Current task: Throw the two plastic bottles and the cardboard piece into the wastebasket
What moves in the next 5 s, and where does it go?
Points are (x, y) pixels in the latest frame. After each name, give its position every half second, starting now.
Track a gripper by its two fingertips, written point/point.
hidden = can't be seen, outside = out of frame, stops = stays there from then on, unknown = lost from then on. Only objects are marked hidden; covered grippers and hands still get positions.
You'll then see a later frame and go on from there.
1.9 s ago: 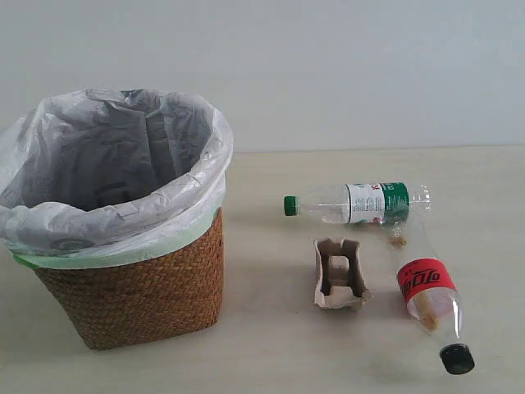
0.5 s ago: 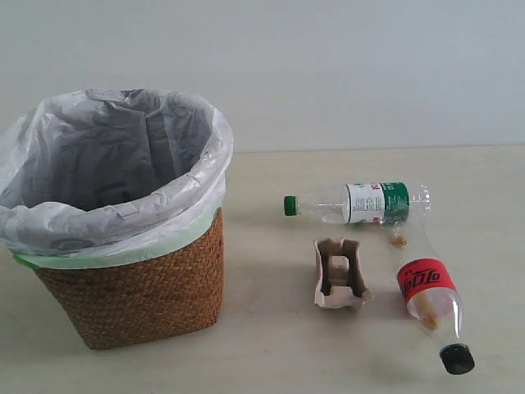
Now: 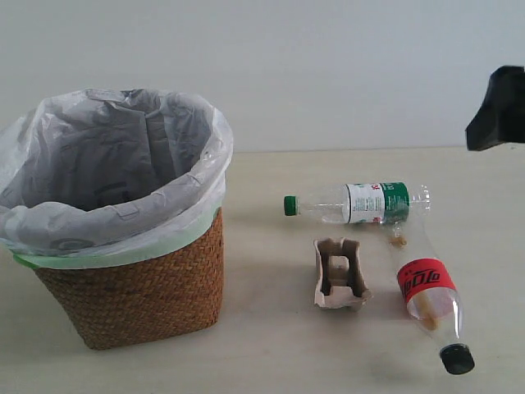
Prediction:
clear cola bottle with red label and black cap: (428, 289) (428, 289) (428, 289) (429, 290) (430, 221) (431, 153) (385, 108) (146, 157) (127, 188) (154, 199) (154, 199)
robot's right gripper: (471, 142)/outside (384, 229)/(465, 222) (377, 277)/(451, 269) (397, 284)/(437, 277) (419, 204)/(466, 196) outside outside/(298, 4) outside (180, 3)/(269, 15) (319, 127)/(382, 85) (368, 203)/(397, 152)

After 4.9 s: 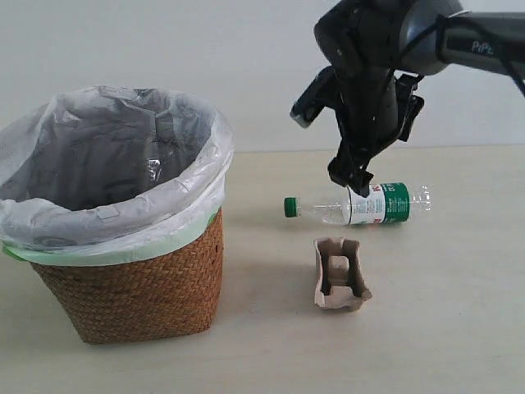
clear water bottle with green label and cap: (360, 204) (361, 201) (361, 199) (409, 140) (449, 53) (320, 44) (172, 118) (90, 199) (63, 230) stops
brown cardboard tray piece: (340, 274) (340, 274) (340, 274) (340, 274) (340, 274) (340, 274) (340, 274) (340, 274) (340, 274) (340, 274) (369, 231)
robot's right gripper: (362, 192)/(397, 142) (390, 223)/(405, 169) (379, 221)/(385, 187) (425, 164)/(441, 127) (459, 81)/(489, 39) (358, 123)/(391, 94) outside outside (314, 131)/(398, 116) (314, 239)/(391, 249) (324, 278)/(373, 277)

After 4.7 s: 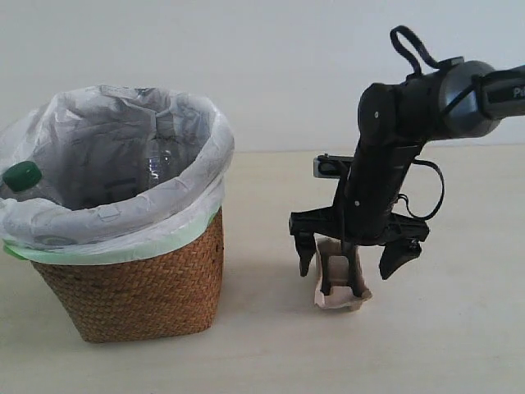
brown cardboard tray piece: (340, 274) (387, 203) (434, 131) (439, 103) (364, 120) (242, 158) (120, 196) (104, 201) stops
robot's right gripper: (304, 269)/(378, 272) (335, 274)/(357, 273) (402, 157)/(427, 148) (456, 51)/(486, 38) outside outside (290, 51)/(290, 51) (349, 155)/(349, 155) (430, 153)/(430, 153) outside outside

